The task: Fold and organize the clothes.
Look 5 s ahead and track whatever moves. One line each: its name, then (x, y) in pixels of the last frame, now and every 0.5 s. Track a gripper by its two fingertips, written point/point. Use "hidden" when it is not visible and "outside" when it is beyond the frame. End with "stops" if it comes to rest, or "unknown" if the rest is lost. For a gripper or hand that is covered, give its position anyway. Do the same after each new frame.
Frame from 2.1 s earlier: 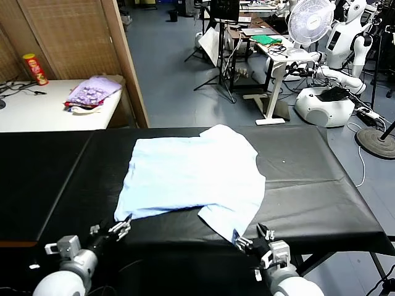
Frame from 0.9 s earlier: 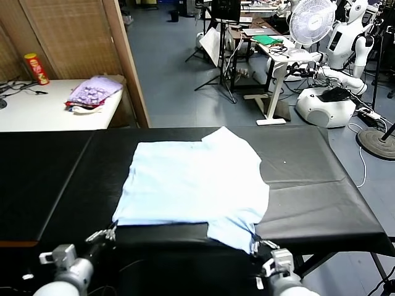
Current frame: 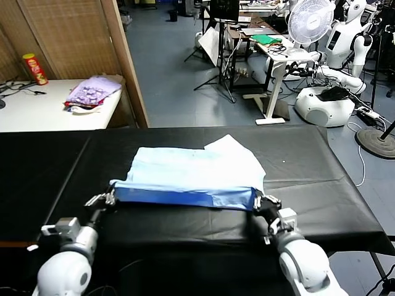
robot's left gripper: (115, 184)/(117, 184) (118, 181)/(131, 181) (113, 197)/(135, 196) (115, 198)/(137, 197) (114, 198)/(136, 197) (112, 201)/(135, 199) (112, 201)/(134, 199) (111, 197)/(134, 195) (114, 197)/(135, 194) (123, 195)/(141, 193) (126, 200)/(128, 200)
robot's right gripper: (251, 181)/(250, 182) (270, 190)/(250, 195) (274, 198)/(251, 203) (272, 168)/(250, 173) (258, 183)/(237, 196) (252, 196)/(242, 203) (255, 186)/(252, 187) (276, 194)/(254, 198) (283, 204)/(260, 207) (270, 204)/(262, 205) (269, 213)/(267, 214)

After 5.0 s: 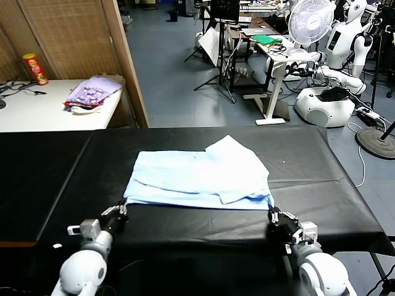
light blue T-shirt: (200, 177) (191, 194) (188, 197) (188, 197) (188, 197) (188, 196) (187, 196) (187, 201) (187, 207) stops
robot's left gripper: (126, 200)/(128, 200) (109, 219)/(111, 219) (87, 217)/(114, 216) (106, 177)/(129, 174) (119, 171)/(139, 169) (129, 171)/(136, 170) (128, 164)/(130, 164) (120, 176)/(122, 176) (115, 201)/(117, 201) (101, 195)/(124, 197) (109, 195)/(131, 194)
robot's right gripper: (269, 213)/(267, 214) (265, 227)/(257, 230) (278, 197)/(253, 203) (257, 151)/(237, 155) (237, 150)/(219, 155) (221, 154)/(219, 155) (229, 151)/(227, 151) (240, 179)/(238, 179) (242, 196)/(239, 197) (262, 181)/(240, 186) (258, 181)/(238, 183)

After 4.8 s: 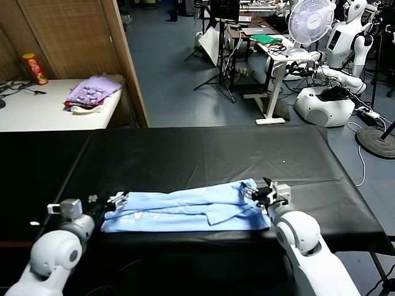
light blue T-shirt: (189, 208) (187, 207) (184, 205) (182, 200) (183, 200) (182, 200) (148, 199) (138, 199) (156, 198) stops
robot's left gripper: (108, 191)/(131, 191) (113, 200)/(127, 199) (114, 191)/(116, 191) (102, 186)/(119, 185) (101, 201)/(122, 196) (116, 200)/(118, 200) (66, 190)/(68, 191) (104, 187)/(107, 187) (171, 181)/(174, 181) (168, 182)/(183, 182) (120, 186)/(139, 180)
robot's right gripper: (260, 179)/(239, 182) (253, 184)/(236, 185) (245, 178)/(243, 178) (257, 176)/(237, 179) (255, 173)/(233, 177) (258, 174)/(235, 179) (261, 173)/(237, 177) (270, 176)/(246, 181) (275, 180)/(251, 184) (265, 180)/(242, 184) (261, 179)/(238, 184)

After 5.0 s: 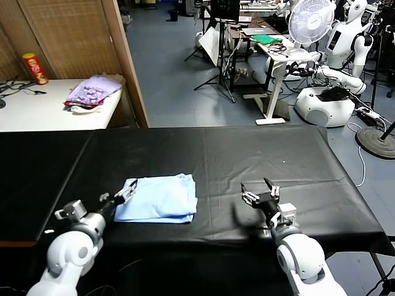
light blue T-shirt: (157, 199) (156, 199) (132, 195) (101, 181) (125, 185) (149, 193) (152, 192) (163, 184) stops
robot's left gripper: (120, 186)/(139, 180) (122, 199)/(134, 192) (114, 188)/(116, 187) (56, 162)/(60, 163) (147, 176)/(150, 176) (166, 177)/(189, 186) (140, 181)/(165, 186) (127, 187)/(152, 190) (114, 198)/(139, 199) (93, 234)/(120, 232) (89, 245)/(117, 243)
robot's right gripper: (261, 179)/(238, 184) (259, 179)/(236, 184) (260, 181)/(237, 186) (260, 181)/(237, 186) (257, 186)/(235, 191) (218, 193)/(197, 198) (185, 187)/(173, 188) (192, 165)/(188, 169) (236, 173)/(216, 186) (270, 215)/(243, 220) (278, 229)/(250, 233)

